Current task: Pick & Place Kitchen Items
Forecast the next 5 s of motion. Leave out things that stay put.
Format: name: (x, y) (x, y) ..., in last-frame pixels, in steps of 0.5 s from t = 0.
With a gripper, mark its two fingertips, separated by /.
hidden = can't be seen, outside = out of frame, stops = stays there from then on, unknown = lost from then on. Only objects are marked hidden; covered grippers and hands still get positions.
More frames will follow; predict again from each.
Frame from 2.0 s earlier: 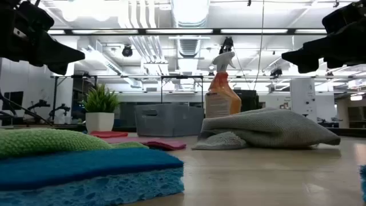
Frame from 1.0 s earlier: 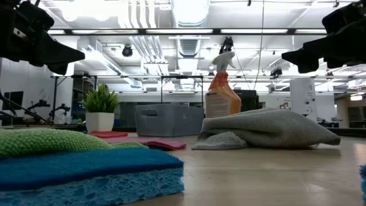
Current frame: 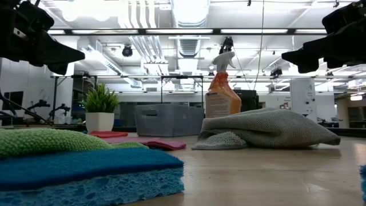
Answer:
robot's left gripper: (84, 57)/(84, 57) (84, 57)/(84, 57) (85, 54)/(84, 54) (85, 54)/(85, 54) (85, 54)/(85, 54) (85, 55)/(85, 54) (85, 55)/(85, 55) (86, 56)/(86, 56) (91, 64)/(84, 51) (92, 66)/(84, 54) (93, 67)/(87, 58)
robot's right gripper: (302, 48)/(283, 57) (302, 48)/(283, 57) (302, 48)/(283, 57) (298, 34)/(281, 45) (286, 39)/(277, 50) (281, 41)/(276, 52) (281, 40)/(276, 52) (282, 46)/(273, 59) (265, 65)/(256, 73) (245, 79)/(242, 81) (253, 96)/(237, 104)

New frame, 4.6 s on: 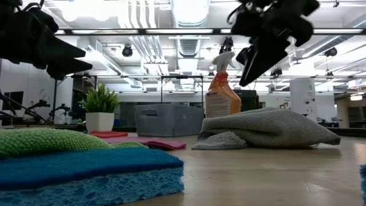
gray cloth: (265, 129) (265, 129) (265, 130) (265, 131) (262, 127) (243, 95) (224, 58) (268, 45) (313, 33) hidden hidden
robot's right gripper: (245, 84)/(241, 86) (253, 96)/(236, 105) (259, 107)/(245, 113) (268, 117)/(259, 119) (266, 120)/(266, 120) (228, 37)/(228, 37) outside outside outside outside outside

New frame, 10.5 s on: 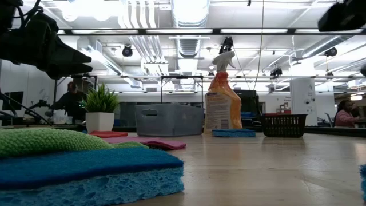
robot's left gripper: (92, 69)/(91, 61) (92, 69)/(91, 61) (92, 69)/(91, 61) (92, 69)/(91, 61) (92, 69)/(91, 61) (92, 69)/(91, 61) (92, 69)/(91, 61) (92, 69)/(91, 61) (92, 69)/(91, 61) (92, 69)/(91, 61) (93, 49)/(91, 38)

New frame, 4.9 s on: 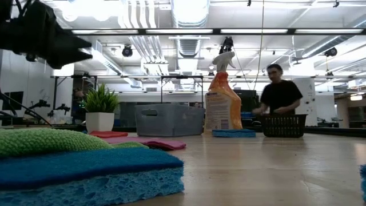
robot's left gripper: (93, 53)/(91, 43) (93, 47)/(91, 35) (94, 47)/(90, 35) (100, 62)/(98, 52) (118, 26)/(114, 13) (134, 18)/(130, 6) outside outside outside outside outside

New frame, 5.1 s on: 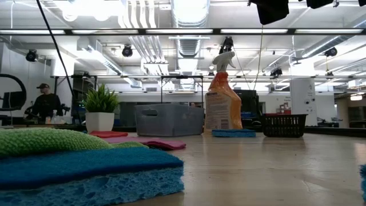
clear spray bottle with red trigger: hidden hidden hidden hidden hidden (47, 47) (106, 54) (133, 62) (138, 71) (144, 81) (147, 87)
gray plastic bin: (169, 120) (169, 120) (169, 120) (169, 120) (169, 120) (169, 120) (170, 120) (171, 120) (166, 120) (161, 120) (158, 120)
robot's left gripper: outside outside outside outside outside outside outside (132, 14)/(130, 13) (147, 14)/(144, 14) (152, 40)/(148, 39) (153, 45)/(149, 43)
robot's right gripper: outside/(252, 0) outside/(251, 2) outside/(249, 4) outside/(249, 4) outside/(249, 3) outside outside/(247, 2) outside/(246, 3) outside/(245, 4) outside/(247, 8) outside/(247, 9)

